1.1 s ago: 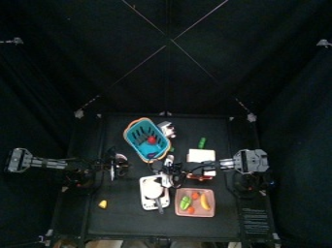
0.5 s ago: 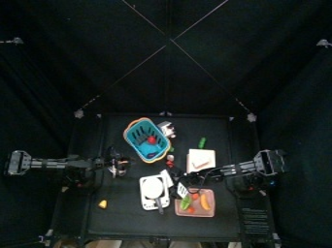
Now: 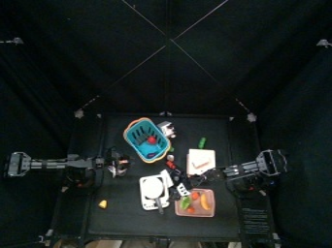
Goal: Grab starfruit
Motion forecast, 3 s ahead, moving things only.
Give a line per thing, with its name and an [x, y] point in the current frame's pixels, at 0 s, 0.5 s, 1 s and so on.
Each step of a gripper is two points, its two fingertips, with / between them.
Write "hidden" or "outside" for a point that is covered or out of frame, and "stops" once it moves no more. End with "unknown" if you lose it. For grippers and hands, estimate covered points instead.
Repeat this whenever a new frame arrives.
robot's right gripper: [168, 200]/[173, 196] [165, 184]/[170, 181] [170, 182]/[177, 178] [174, 194]/[183, 190] [176, 201]/[186, 198] [179, 205]/[190, 203] [179, 205]/[190, 202]

